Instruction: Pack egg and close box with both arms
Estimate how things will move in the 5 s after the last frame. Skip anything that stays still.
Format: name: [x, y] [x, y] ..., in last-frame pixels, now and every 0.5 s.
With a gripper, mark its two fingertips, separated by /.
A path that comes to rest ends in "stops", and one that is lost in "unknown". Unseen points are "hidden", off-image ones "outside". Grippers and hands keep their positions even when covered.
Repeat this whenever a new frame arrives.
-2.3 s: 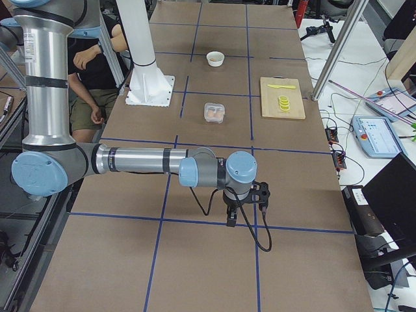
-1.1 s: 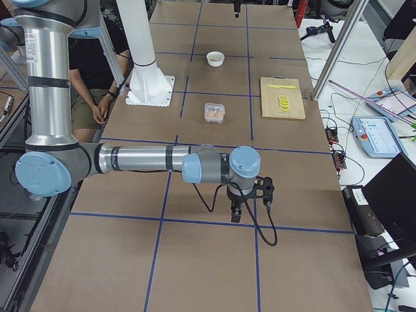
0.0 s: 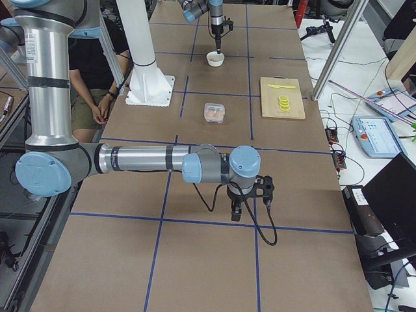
brown egg: [214, 61] [214, 61] [214, 61] [214, 61] [214, 61] [214, 61] [219, 56] [224, 53] [225, 73] [223, 87] [220, 100]
robot's left gripper: [219, 49]/[219, 54] [217, 53]/[216, 59] [214, 56]/[214, 61] [213, 57]/[212, 63] [213, 59]/[212, 63] [213, 60]/[212, 63] [214, 57]/[213, 60] [224, 54]/[224, 57] [226, 75]/[225, 76] [221, 94]/[220, 95] [220, 102]/[219, 104]
robot's right gripper: [236, 193]/[235, 216] [236, 193]/[235, 215] [236, 193]/[235, 215] [237, 192]/[235, 215] [237, 191]/[236, 214] [237, 191]/[236, 214] [237, 189]/[236, 211] [238, 182]/[238, 205] stops

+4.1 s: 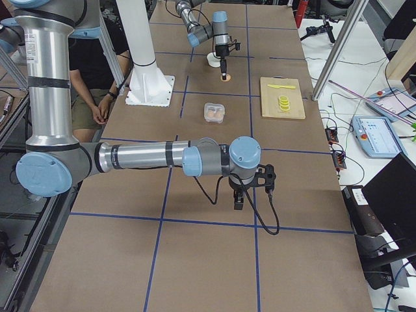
brown egg: [226, 77] [223, 90] [220, 103] [218, 109] [218, 109] [218, 109] hidden hidden hidden hidden [220, 109]
robot's left gripper: [225, 80]/[225, 81] [221, 97]/[220, 98] [220, 103]/[219, 104] [219, 101]/[219, 103] [224, 91]/[224, 94] [228, 68]/[228, 71] [240, 43]/[241, 48] [248, 32]/[247, 38] [252, 22]/[249, 29] [248, 14]/[245, 22] [245, 4]/[241, 12]
robot's right gripper: [239, 181]/[238, 204] [238, 182]/[237, 204] [238, 182]/[237, 204] [239, 181]/[237, 203] [240, 170]/[238, 191] [236, 143]/[234, 158] [220, 133]/[220, 133] [209, 116]/[209, 116] [214, 96]/[214, 96] [228, 75]/[227, 81] [244, 86]/[243, 98]

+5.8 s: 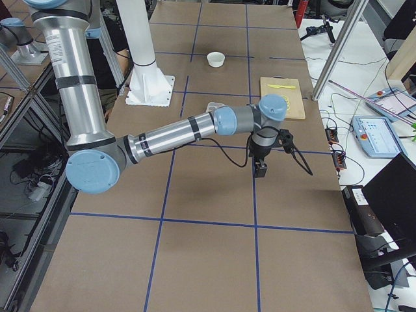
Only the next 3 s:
robot's right gripper: [251, 157]/[256, 176] [242, 196]/[244, 219] [239, 205]/[241, 228] [238, 208]/[240, 232] stops

